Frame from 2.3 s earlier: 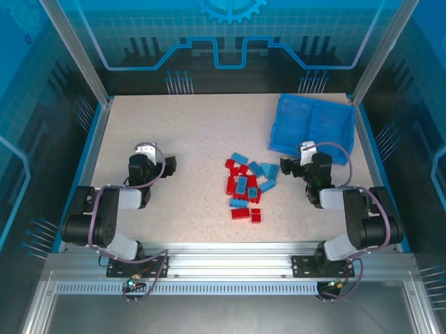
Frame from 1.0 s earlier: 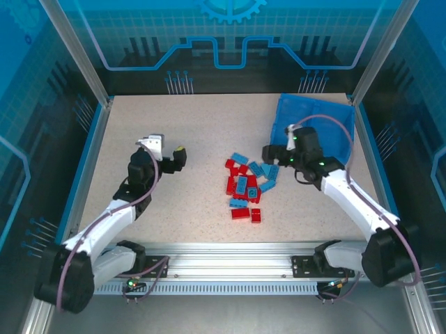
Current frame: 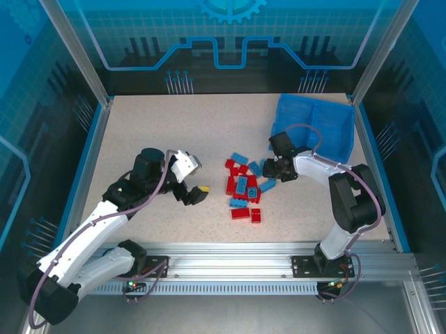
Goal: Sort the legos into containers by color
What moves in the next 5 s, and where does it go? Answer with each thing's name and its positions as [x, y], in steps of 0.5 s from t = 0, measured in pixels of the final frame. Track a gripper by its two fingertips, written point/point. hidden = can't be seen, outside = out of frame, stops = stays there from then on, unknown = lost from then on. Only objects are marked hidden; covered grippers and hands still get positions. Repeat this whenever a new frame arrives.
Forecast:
robot's left gripper: [195, 165]/[208, 188] [194, 166]/[208, 189] [194, 169]/[207, 192] [193, 171]/[206, 194] [192, 170]/[205, 194] [192, 170]/[204, 195] [193, 171]/[206, 196] [194, 173]/[206, 198] stops
robot's right gripper: [268, 173]/[280, 174] [269, 175]/[280, 176] [266, 175]/[275, 176] [277, 162]/[281, 163] [327, 143]/[332, 146] [321, 140]/[329, 146] [282, 148]/[294, 153] [260, 188]/[274, 197] [264, 188]/[272, 194] [269, 180]/[279, 185] [280, 169]/[286, 172]

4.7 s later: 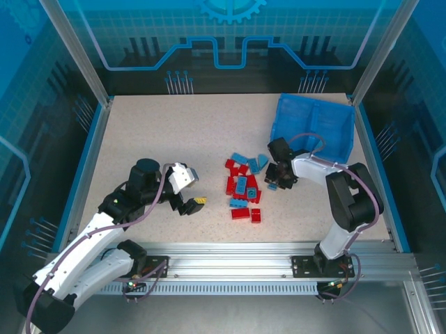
blue rectangular lego brick: [274, 184] hidden hidden hidden hidden hidden hidden hidden hidden hidden [334, 150]
robot's left gripper: [194, 173]/[205, 198] [195, 174]/[206, 199] [194, 174]/[205, 200] [192, 171]/[206, 193] [237, 201]/[250, 220] [233, 211]/[239, 233] [236, 208]/[240, 230] [244, 206]/[247, 223] [246, 209]/[248, 218] [262, 180]/[266, 187] [293, 127]/[298, 132]
robot's right gripper: [270, 181]/[276, 183] [304, 152]/[310, 156] [329, 147]/[335, 152] [323, 138]/[333, 146] [278, 150]/[294, 152] [278, 152]/[295, 154] [278, 152]/[296, 155] [278, 153]/[297, 155] [279, 154]/[298, 156] [294, 145]/[314, 151] [316, 148]/[336, 161]

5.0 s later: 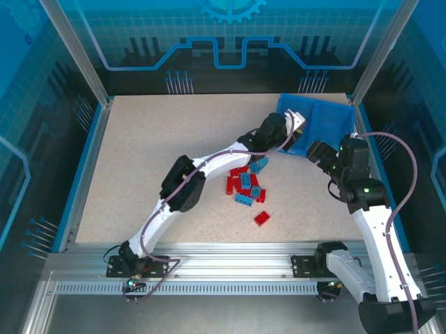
small red lego brick: [261, 219] [261, 219] [261, 219] hidden [262, 220] hidden hidden hidden hidden [284, 136] [284, 136]
robot's left gripper: [293, 127]/[298, 132] [287, 132]/[298, 141] [275, 169]/[286, 181] [251, 208]/[265, 218] [258, 215]/[270, 225] [259, 217]/[265, 222] [276, 177]/[282, 182] [290, 134]/[297, 138] [287, 130]/[297, 136] [243, 133]/[255, 139] [211, 180]/[219, 207]
robot's right gripper: [316, 147]/[336, 161] [314, 148]/[334, 161] [308, 148]/[330, 161] [300, 150]/[323, 160] [301, 150]/[324, 160] [301, 149]/[324, 160] [301, 148]/[323, 159] [302, 148]/[324, 160] [303, 149]/[325, 160] [269, 163]/[291, 164] [247, 192]/[266, 192]

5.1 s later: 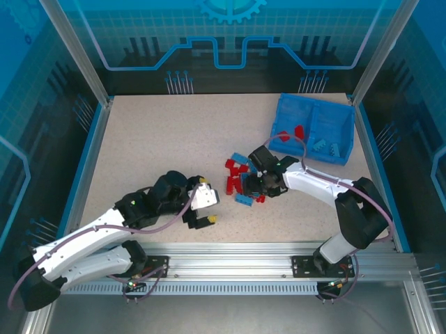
small square blue lego brick: [256, 191] hidden hidden hidden [322, 132] stops
robot's left gripper: [208, 187]/[215, 215] [207, 188]/[212, 216] [205, 186]/[211, 215] [201, 180]/[210, 208] [201, 180]/[210, 208] [199, 181]/[208, 209] [200, 182]/[208, 210] [201, 183]/[208, 211] [201, 183]/[208, 211] [197, 179]/[207, 207] [196, 178]/[206, 205]
robot's right gripper: [248, 191]/[265, 191] [254, 189]/[263, 190] [279, 161]/[286, 162] [331, 137]/[337, 142] [328, 127]/[337, 135] [288, 139]/[301, 144] [240, 177]/[254, 175] [242, 183]/[251, 181] [270, 149]/[278, 149] [332, 132]/[339, 136] [326, 127]/[337, 133]

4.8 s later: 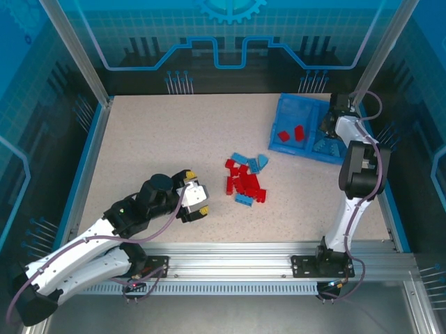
small red lego brick: [284, 136] [284, 136] [284, 136] [284, 136] [284, 136] [284, 136] hidden [288, 139] [293, 140] stops
long red lego brick: [230, 186] [230, 186] [230, 186] [230, 186] [229, 186] hidden [286, 126] hidden hidden [284, 126] [284, 126]
robot's left gripper: [196, 178]/[206, 205] [195, 176]/[207, 202] [202, 159]/[225, 163] [220, 185]/[235, 183] [224, 188]/[231, 187] [234, 175]/[239, 176] [283, 130]/[288, 131] [288, 123]/[298, 126] [276, 125]/[286, 129] [237, 163]/[249, 179] [225, 180]/[234, 207]
robot's right gripper: [327, 128]/[338, 133] [317, 129]/[331, 136] [255, 159]/[272, 158] [262, 169]/[284, 168] [262, 170]/[285, 169] [261, 163]/[283, 165] [305, 150]/[327, 162] [305, 156]/[327, 168] [297, 160]/[319, 169] [256, 188]/[274, 188] [255, 196]/[266, 196]

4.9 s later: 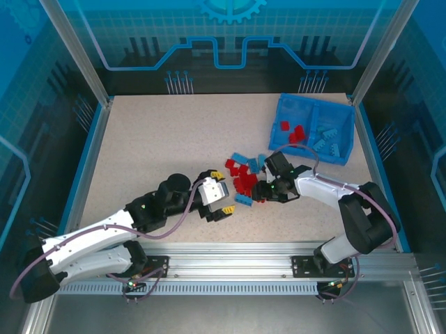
small red lego brick: [261, 196] hidden hidden hidden [291, 129] [291, 128] [291, 127] [291, 127] hidden hidden [291, 126]
small red lego brick: [250, 193] [249, 196] [248, 199] [247, 201] [247, 201] hidden hidden hidden hidden hidden [279, 136]
blue rectangular lego brick: [244, 200] [241, 209] [239, 218] [237, 223] stops
robot's left gripper: [224, 179]/[234, 205] [227, 179]/[236, 207] [228, 178]/[238, 205] [228, 171]/[243, 194] [229, 173]/[249, 180] [241, 190]/[258, 194] [243, 199]/[251, 202] [261, 170]/[268, 172] [284, 124]/[291, 127] [283, 122]/[294, 128] [256, 123]/[269, 129]
robot's right gripper: [255, 196]/[267, 197] [262, 194]/[271, 194] [275, 176]/[281, 176] [295, 122]/[301, 124] [288, 119]/[299, 122] [287, 132]/[306, 138] [285, 138]/[305, 144] [288, 146]/[307, 153] [297, 152]/[316, 162] [299, 152]/[318, 163] [285, 158]/[305, 165]

